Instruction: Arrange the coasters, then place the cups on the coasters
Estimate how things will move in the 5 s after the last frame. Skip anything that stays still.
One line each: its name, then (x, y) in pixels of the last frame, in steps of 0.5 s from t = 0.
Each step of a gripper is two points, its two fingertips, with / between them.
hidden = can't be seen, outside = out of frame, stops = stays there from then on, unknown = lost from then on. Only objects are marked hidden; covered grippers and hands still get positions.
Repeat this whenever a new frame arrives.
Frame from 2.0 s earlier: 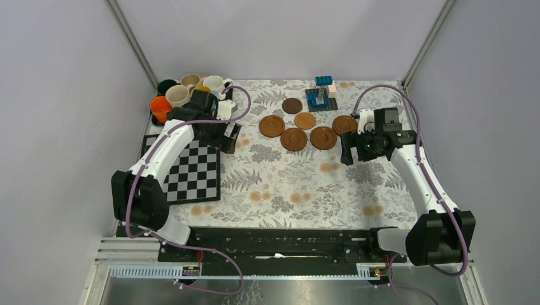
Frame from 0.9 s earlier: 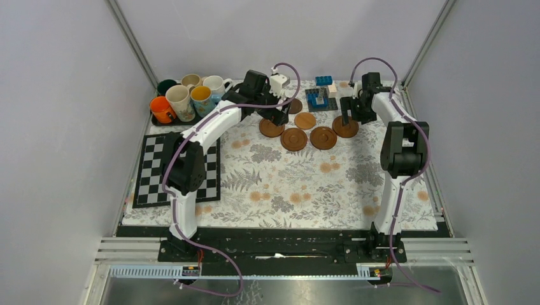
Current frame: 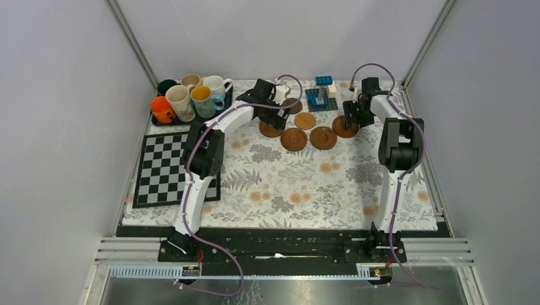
brown wooden coaster: (272, 126) (272, 126) (270, 127) (256, 146) (245, 163) (242, 168) stops
brown wooden coaster: (294, 140) (294, 140) (292, 141) (282, 154) (275, 163) (275, 163) (275, 163) (275, 163) (275, 165) (277, 172) (276, 174)
brown wooden coaster: (323, 138) (322, 139) (319, 143) (315, 144) (313, 143) (313, 143) (313, 143) (313, 143) (313, 144) (318, 148) (335, 160)
brown wooden coaster: (345, 126) (345, 130) (345, 138) (341, 152) (330, 167) (321, 172) (313, 176) stops
robot's left gripper: (268, 118)/(284, 127) (272, 125)/(288, 135) (271, 130)/(285, 138) (259, 150)/(271, 154) (248, 165)/(263, 168) (244, 170)/(262, 171) (249, 158)/(268, 162) (259, 150)/(276, 158) (267, 155)/(278, 165) (268, 164)/(275, 173) (274, 159)/(285, 175)
robot's right gripper: (346, 129)/(359, 127) (347, 132)/(358, 131) (347, 141)/(358, 139) (345, 155)/(355, 153) (334, 168)/(343, 164) (324, 170)/(332, 166) (314, 171)/(323, 168) (315, 147)/(326, 143) (318, 144)/(330, 141) (323, 149)/(332, 146) (342, 159)/(351, 157)

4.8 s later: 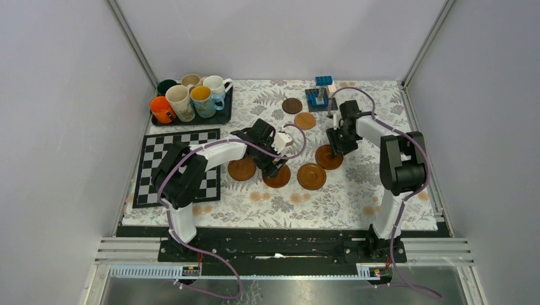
brown wooden coaster: (276, 174) (276, 174) (276, 174) (276, 174) (276, 174) (276, 172) (275, 168) (275, 164) stops
brown wooden coaster: (329, 157) (348, 168) (354, 175) (349, 171) (345, 166) (341, 163) stops
brown wooden coaster: (312, 176) (312, 176) (313, 174) (310, 169) (307, 163) stops
robot's left gripper: (266, 162)/(276, 176) (300, 163)/(309, 182) (309, 167)/(317, 187) (304, 156)/(313, 174) (285, 160)/(294, 181) (273, 168)/(280, 188) (270, 157)/(278, 176) (252, 156)/(262, 176) (236, 163)/(245, 181) (237, 157)/(247, 174) (241, 138)/(253, 156)
robot's right gripper: (334, 157)/(344, 154) (352, 169)/(362, 166) (358, 176)/(368, 174) (354, 166)/(363, 165) (349, 164)/(358, 163) (346, 160)/(355, 159) (345, 160)/(355, 159) (338, 157)/(352, 156) (335, 143)/(350, 141) (327, 137)/(342, 135) (312, 123)/(325, 120)

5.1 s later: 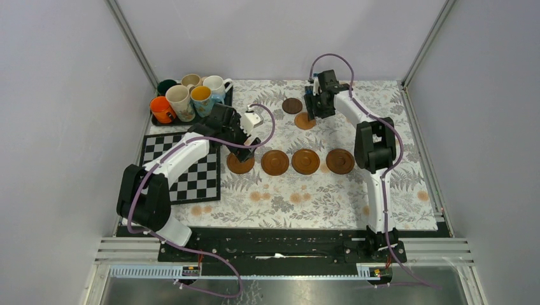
small light wooden coaster: (305, 120) (305, 121) (314, 125) (339, 137) (364, 153) (371, 160) (372, 162) hidden hidden (372, 163) (372, 163)
robot's left gripper: (240, 139)/(253, 156) (238, 139)/(252, 155) (238, 138)/(252, 155) (238, 137)/(253, 153) (239, 135)/(254, 151) (240, 135)/(255, 151) (240, 135)/(255, 151) (239, 134)/(255, 148) (231, 136)/(249, 149) stops
robot's right gripper: (310, 120)/(322, 118) (312, 123)/(323, 121) (314, 124)/(323, 122) (344, 135)/(352, 134) (374, 156)/(382, 156) (378, 167)/(387, 165) (373, 151)/(384, 150) (322, 122)/(332, 119) (293, 114)/(298, 113) (291, 110)/(295, 108) (294, 113)/(297, 112)

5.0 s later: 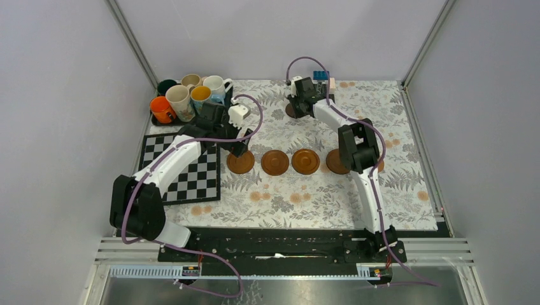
small dark wooden coaster: (295, 110) (321, 125) (355, 139) (386, 152) (394, 160) (399, 165) stops
robot's left gripper: (229, 136)/(247, 149) (229, 137)/(247, 150) (231, 135)/(249, 148) (232, 136)/(250, 149) (233, 136)/(250, 150) (233, 136)/(251, 149) (234, 136)/(251, 149) (233, 136)/(251, 148) (233, 136)/(251, 148) (230, 130)/(250, 139) (225, 113)/(243, 118)
robot's right gripper: (295, 115)/(298, 114) (322, 132)/(325, 131) (366, 143)/(370, 143) (395, 156)/(398, 156) (407, 168)/(411, 168) (406, 157)/(413, 157) (383, 172)/(392, 170) (374, 181)/(382, 180) (373, 178)/(380, 177) (371, 175)/(380, 174) (369, 157)/(382, 155)

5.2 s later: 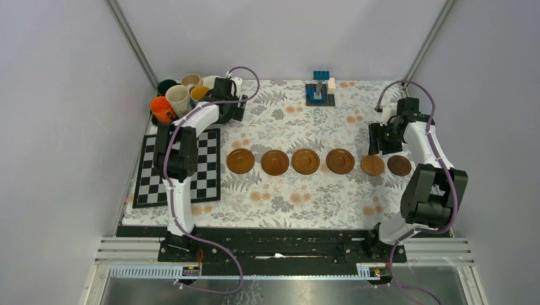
black tray: (192, 107) (193, 107) (194, 107) (208, 105) (237, 104) (259, 108) (260, 109) (260, 109) (260, 109) (263, 110) (268, 113)
orange cup: (163, 110) (163, 110) (164, 109) (178, 106) (205, 101) (228, 102) (230, 104) (230, 104) (231, 104) (233, 107) (240, 114)
tall cream mug: (181, 103) (181, 103) (182, 103) (196, 101) (224, 98) (247, 101) (250, 102) (250, 102) (250, 102) (253, 104) (261, 110)
blue mug with yellow inside: (204, 101) (204, 101) (205, 101) (219, 100) (247, 100) (271, 105) (273, 106) (273, 106) (274, 106) (277, 106) (284, 109)
dark green cup: (169, 90) (169, 90) (170, 90) (185, 87) (216, 84) (240, 85) (242, 86) (242, 86) (242, 86) (242, 89) (245, 94)
beige cup: (193, 86) (193, 86) (194, 86) (209, 84) (239, 82) (263, 86) hidden (266, 87) (266, 87) (266, 88) (269, 91)
white mug: (216, 88) (216, 88) (217, 88) (231, 88) (260, 89) (284, 94) hidden (287, 95) (287, 95) (289, 94) (294, 95)
robot's left gripper: (223, 112)/(240, 116) (229, 113)/(238, 116) (233, 113)/(236, 114) (245, 113)/(248, 115) (273, 118)/(276, 119) (294, 125)/(301, 128) (288, 98)/(302, 104) (214, 84)/(230, 82) (206, 91)/(222, 88) stops
robot's right gripper: (369, 154)/(382, 153) (370, 150)/(383, 150) (370, 148)/(383, 148) (370, 148)/(383, 147) (370, 148)/(383, 147) (367, 139)/(381, 139) (328, 117)/(339, 118) (292, 122)/(303, 122) (291, 125)/(299, 126) (300, 122)/(300, 122) (308, 123)/(308, 123)

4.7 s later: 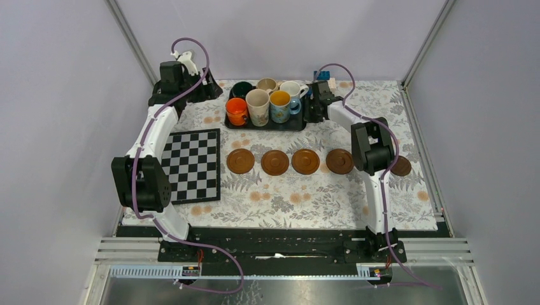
black tray: (266, 111) (270, 114) (276, 118) (283, 119) (287, 120) (292, 120) stops
orange cup: (237, 111) (241, 115) (248, 119) (254, 121) (257, 121) (264, 120) stops
tall cream mug: (258, 107) (262, 111) (269, 115) (276, 116) (280, 116) (286, 116) stops
blue mug with yellow inside: (282, 107) (286, 110) (293, 113) (299, 114) (304, 115) (309, 115) stops
dark green cup: (243, 92) (246, 96) (252, 100) (258, 101) (262, 101) (269, 100) stops
beige cup: (267, 89) (271, 92) (276, 96) (283, 97) (287, 97) (292, 97) stops
white mug: (291, 94) (295, 96) (302, 99) (308, 100) (311, 100) (318, 101) stops
blue toy brick structure: (321, 89) (323, 89) (326, 89) (330, 87) (333, 86) (338, 85) stops
robot's left gripper: (205, 93)/(221, 90) (206, 97)/(223, 93) (208, 101)/(225, 98) (209, 104)/(226, 101) (226, 119)/(236, 118) (239, 123)/(247, 121) (236, 121)/(249, 119) (214, 97)/(233, 98) (205, 92)/(226, 95) (204, 103)/(225, 103) (205, 101)/(226, 101)
robot's right gripper: (305, 122)/(305, 122) (310, 125)/(310, 125) (317, 128)/(317, 128) (325, 129)/(325, 129) (328, 130)/(328, 130) (333, 131)/(333, 131) (336, 130)/(346, 133) (343, 113)/(364, 112) (333, 117)/(345, 105) (330, 121)/(338, 106) (323, 123)/(327, 110)

